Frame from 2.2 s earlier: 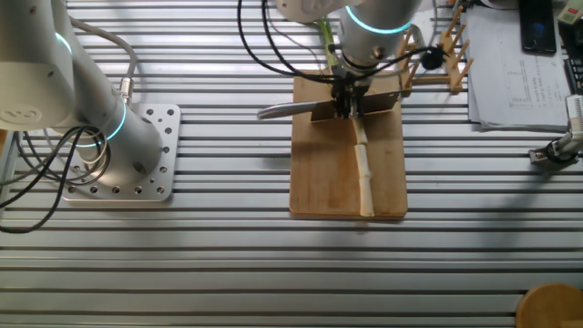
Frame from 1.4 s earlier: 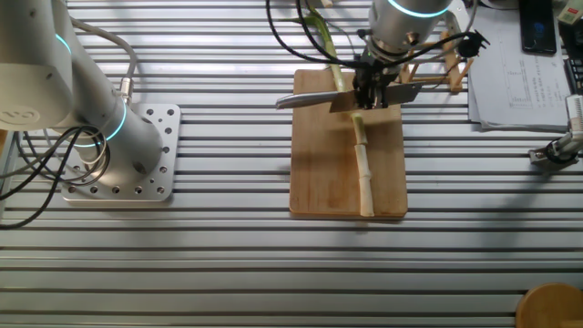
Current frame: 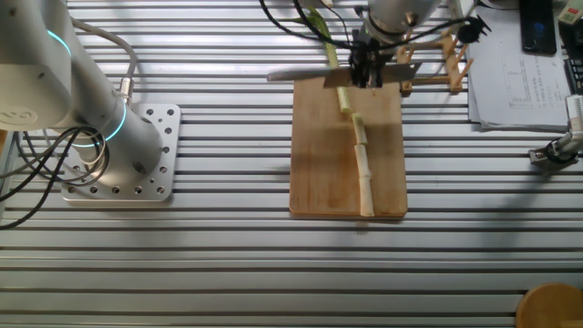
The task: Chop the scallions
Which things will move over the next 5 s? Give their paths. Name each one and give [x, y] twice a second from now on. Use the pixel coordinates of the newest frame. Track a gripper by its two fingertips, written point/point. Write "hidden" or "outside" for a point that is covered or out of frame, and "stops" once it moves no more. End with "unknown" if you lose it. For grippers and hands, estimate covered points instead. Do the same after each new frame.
steel cleaver: [351, 76] [345, 61] [343, 52] [341, 48] [342, 47] [336, 42] [325, 36] [314, 29] [309, 26] [304, 24] [300, 24]
gripper: [352, 82]/[352, 82] [346, 69]/[346, 69] [340, 59]/[340, 60] [341, 56]/[341, 56] [340, 56]/[340, 57] [340, 57]/[340, 58] [334, 47]/[334, 47] [313, 38]/[313, 38] [303, 35]/[303, 36] [299, 35]/[300, 35] [297, 35]/[297, 35]

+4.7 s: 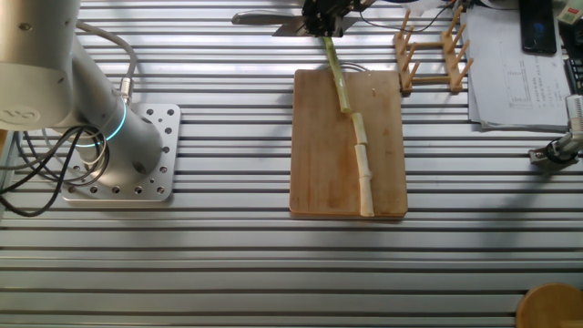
steel cleaver: [302, 24] [300, 25] [298, 26] [297, 27] [296, 28] [296, 29] [297, 31] [299, 37] [298, 42] [297, 48] [295, 58]
scallion stalk with green leaves: [330, 56] [330, 56] [330, 56] [330, 57] [330, 57] [331, 57] [331, 58] [331, 63] [331, 69] [330, 76] [330, 83]
pale green scallion piece: [359, 128] [359, 128] [359, 128] [359, 128] [359, 128] [359, 128] [360, 129] [365, 133] [367, 137] [370, 140] [370, 142]
gripper: [298, 34]/[298, 35] [295, 36]/[295, 36] [294, 36]/[294, 37] [294, 37]/[294, 37] [295, 39]/[295, 40] [294, 41]/[294, 42] [294, 43]/[294, 43] [294, 49]/[295, 49] [295, 53]/[295, 53] [293, 59]/[293, 60] [292, 71]/[292, 71]

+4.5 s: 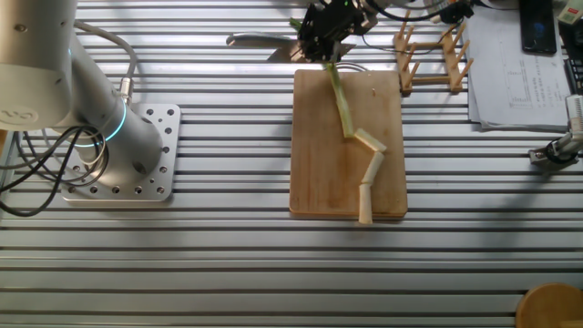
steel cleaver: [297, 48] [295, 58] [292, 68] [290, 78] [289, 82] [288, 83] [291, 84] [305, 90] [319, 97] [331, 99] [335, 97]
scallion stalk with green leaves: [330, 76] [330, 83] [331, 91] [332, 98] [332, 102] stops
gripper: [293, 59]/[293, 60] [292, 71]/[292, 71] [289, 80]/[290, 81] [288, 87]/[288, 87] [288, 92]/[288, 92] [287, 93]/[287, 94] [289, 92]/[289, 93] [304, 89]/[304, 89] [317, 102]/[317, 103] [334, 105]/[334, 106] [331, 108]/[331, 108]

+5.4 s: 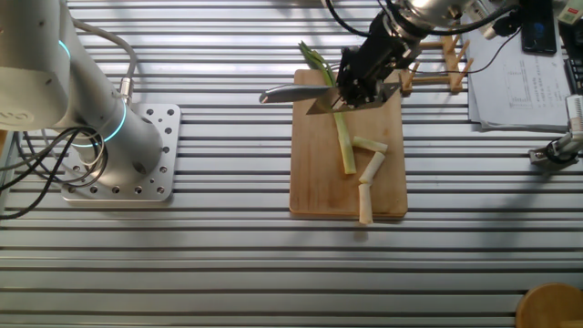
steel cleaver: [338, 97] [335, 99] [339, 101] [344, 106] [343, 112] [342, 117] [341, 122] [341, 124] [341, 125] [342, 127] [341, 132]
gripper: [335, 108]/[335, 108] [334, 108]/[334, 108] [337, 109]/[337, 109] [344, 113]/[344, 114] [348, 118]/[349, 119] [345, 118]/[346, 119] [339, 133]/[339, 133] [341, 133]/[342, 133] [342, 134]/[342, 134] [339, 138]/[339, 139] [338, 142]/[339, 143]

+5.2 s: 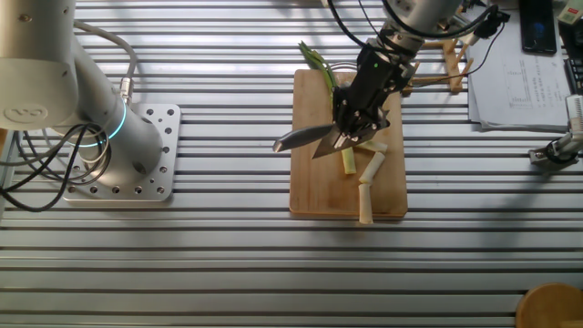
steel cleaver: [339, 136] [338, 137] [336, 138] [335, 139] [332, 140] [330, 140] [328, 140] stops
gripper: [337, 146]/[337, 147] [336, 148]/[336, 148] [336, 150]/[337, 150] [336, 150]/[336, 151] [335, 151]/[335, 151] [332, 153]/[332, 154] [330, 154]/[331, 154] stops

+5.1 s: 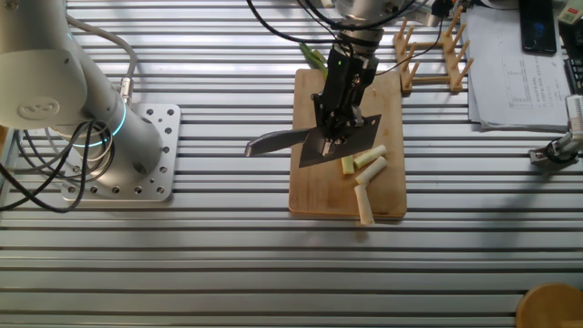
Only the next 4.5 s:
steel cleaver: [323, 141] [324, 142] [325, 144] [326, 147] [326, 149] [326, 153] [324, 157] [324, 160] stops
gripper: [326, 154]/[327, 154] [326, 154]/[326, 154] [327, 153]/[328, 153] [328, 154]/[328, 155] [328, 159]/[328, 160] [329, 166]/[330, 167] [328, 168]/[328, 169] [327, 172]/[328, 172] stops

